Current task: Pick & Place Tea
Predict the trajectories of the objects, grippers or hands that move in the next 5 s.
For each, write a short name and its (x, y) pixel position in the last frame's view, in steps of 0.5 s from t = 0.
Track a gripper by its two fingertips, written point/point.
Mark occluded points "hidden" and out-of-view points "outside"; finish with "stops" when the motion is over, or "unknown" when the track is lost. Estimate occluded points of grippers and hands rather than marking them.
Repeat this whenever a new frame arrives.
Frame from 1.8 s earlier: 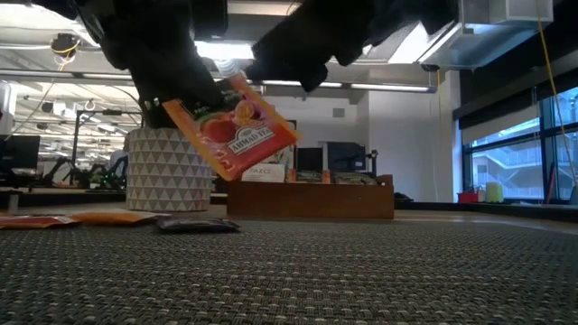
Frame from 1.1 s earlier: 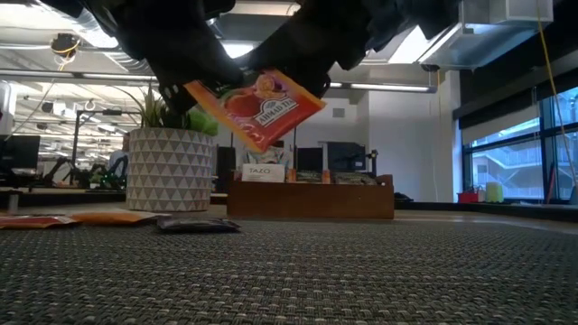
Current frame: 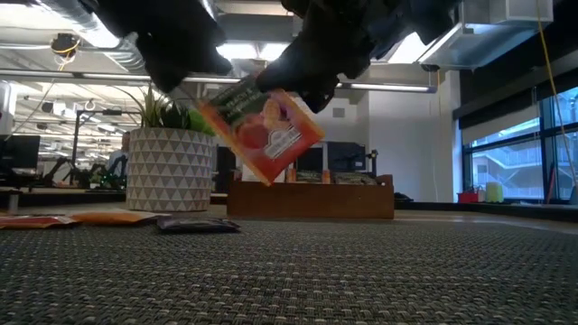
orange Ahmad tea packet: (260, 129) (288, 4) (289, 3) (309, 112) (304, 167) (308, 175) (309, 179) (309, 180) (309, 182) (310, 187) (311, 186)
robot's left gripper: (230, 69)/(224, 45) (201, 66)/(197, 49) (199, 61)/(196, 40) (203, 61)/(201, 41) (205, 63)/(204, 43) (205, 63)/(203, 42) (195, 62)/(190, 37) stops
robot's right gripper: (261, 86)/(261, 86) outside outside (317, 90)/(317, 90) (309, 141)/(309, 142) (310, 154)/(312, 155) (298, 143)/(304, 144) (294, 144)/(297, 141) (304, 153)/(307, 149) (312, 175)/(314, 170) (293, 147)/(297, 142)

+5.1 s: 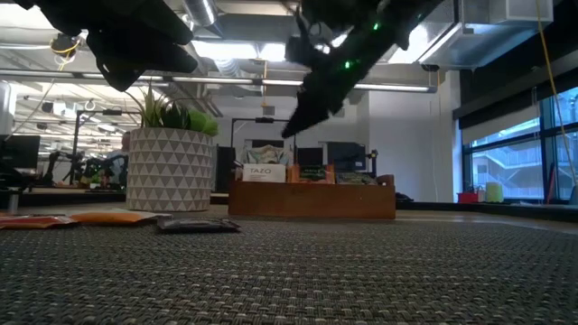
dark purple tea packet: (198, 225) (198, 225) (198, 225) (199, 225) (202, 224) (204, 220) (211, 209) (216, 182) (265, 155) (343, 128) (365, 165)
white and orange Tazo tea packet: (117, 217) (117, 217) (117, 217) (117, 217) (116, 218) (116, 218) (114, 218) (107, 218) stops
red tea packet: (36, 221) (36, 221) (36, 221) (36, 221) (36, 221) (36, 221) (35, 221) (27, 222) stops
robot's left gripper: (195, 64)/(189, 40) (190, 125)/(183, 107) (210, 156)/(209, 155) (187, 223)/(187, 223) (177, 243)/(177, 243) (176, 245)/(176, 245) (176, 245)/(176, 245) (179, 238)/(179, 238) (188, 109)/(188, 108) (186, 95)/(186, 94) (187, 95)/(187, 93)
robot's right gripper: (284, 138)/(287, 135) (270, 103)/(266, 110) (260, 102)/(259, 111) (231, 156)/(236, 167) (218, 195)/(227, 215) (223, 202)/(230, 221) (220, 196)/(223, 211) (220, 189)/(220, 192) (277, 114)/(277, 115) (371, 110)/(370, 110) (365, 154)/(365, 154)

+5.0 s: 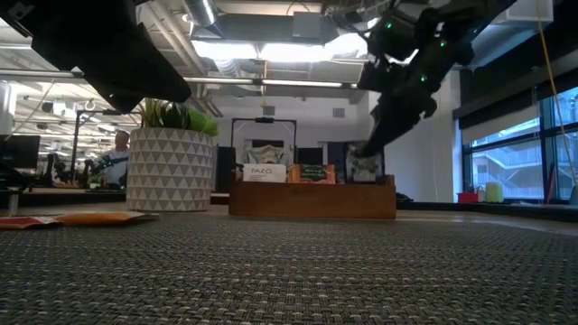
dark purple tea packet: (365, 165) (359, 184) stops
white and orange Tazo tea packet: (105, 218) (105, 218) (105, 218) (105, 216) (105, 213) (106, 210) (106, 207) (106, 205) (106, 202) (98, 188) (90, 182)
robot's left gripper: (187, 95)/(187, 93) (181, 94)/(181, 93) (172, 94)/(171, 92) (94, 188)/(93, 187) (88, 190)/(88, 190) (77, 224)/(77, 224) (70, 225)/(69, 226) stops
robot's right gripper: (365, 154)/(365, 154) (358, 173)/(358, 173) (355, 165)/(354, 163) (308, 102)/(306, 111) (251, 96)/(250, 109) (189, 124)/(194, 137) (138, 170)/(148, 182) (138, 177)/(148, 188) (136, 185)/(145, 198) (109, 158)/(118, 175) (94, 128)/(99, 144)

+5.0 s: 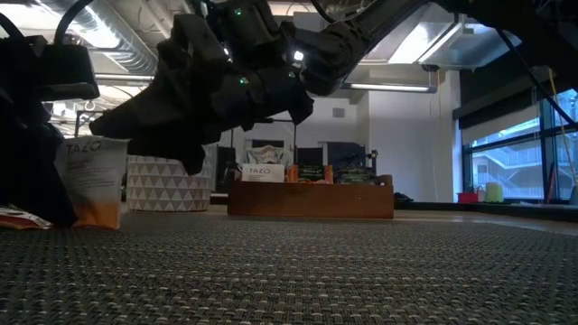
white and orange Tazo tea packet: (90, 182) (92, 183) (105, 168) (170, 118) (245, 95) (261, 140) (264, 171) (264, 176) (263, 184) stops
robot's left gripper: (70, 226)/(69, 226) (69, 226)/(69, 226) (55, 225)/(55, 225) (66, 121)/(65, 120) (60, 92)/(58, 90) (71, 98)/(71, 97) (65, 98)/(64, 96) (65, 97)/(65, 96) (62, 97)/(61, 96) stops
robot's right gripper: (94, 128)/(99, 144) (104, 151)/(107, 160) (114, 156)/(114, 157) (176, 80)/(176, 80) (273, 63)/(273, 64) (270, 125)/(271, 125) (268, 159)/(269, 159) (274, 163)/(276, 163) (289, 150)/(293, 148) (335, 158)/(337, 156) (355, 168)/(356, 165)

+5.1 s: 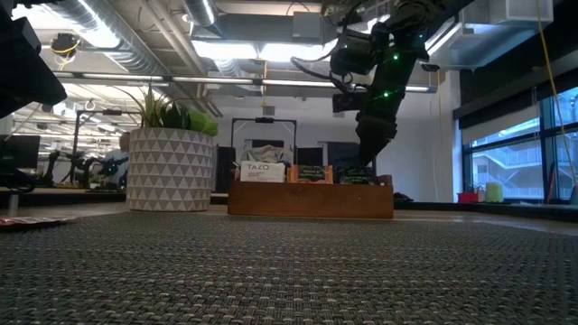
robot's right gripper: (358, 170)/(359, 167) (353, 162)/(352, 159) (363, 141)/(362, 142) (347, 145)/(347, 146) (356, 155)/(355, 156) (365, 160)/(363, 160) (365, 171)/(362, 171) (361, 167)/(358, 166) (359, 165)/(356, 165) (359, 164)/(355, 164) (367, 160)/(363, 161)

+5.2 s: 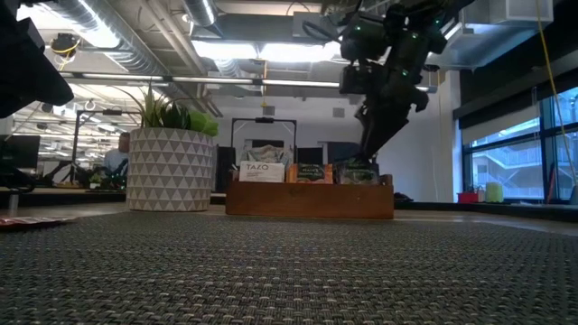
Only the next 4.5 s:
dark purple tea packet: (358, 181) (358, 176) (357, 159) (354, 149) (354, 157) (354, 168) (355, 180) stops
robot's left gripper: (67, 98)/(66, 96) (67, 98)/(66, 96) (67, 98)/(66, 96) (66, 98)/(65, 96) (77, 98)/(76, 97) (87, 101)/(86, 99) (86, 101)/(85, 100) (87, 101)/(86, 100) (104, 105)/(103, 104) (107, 107)/(107, 105)
robot's right gripper: (365, 159)/(362, 160) (359, 156)/(357, 157) (357, 152)/(357, 152) (363, 118)/(363, 118) (369, 141)/(369, 141) (367, 139)/(367, 139) (366, 136)/(366, 137) (354, 118)/(354, 120) (364, 134)/(364, 136) (356, 151)/(355, 151)

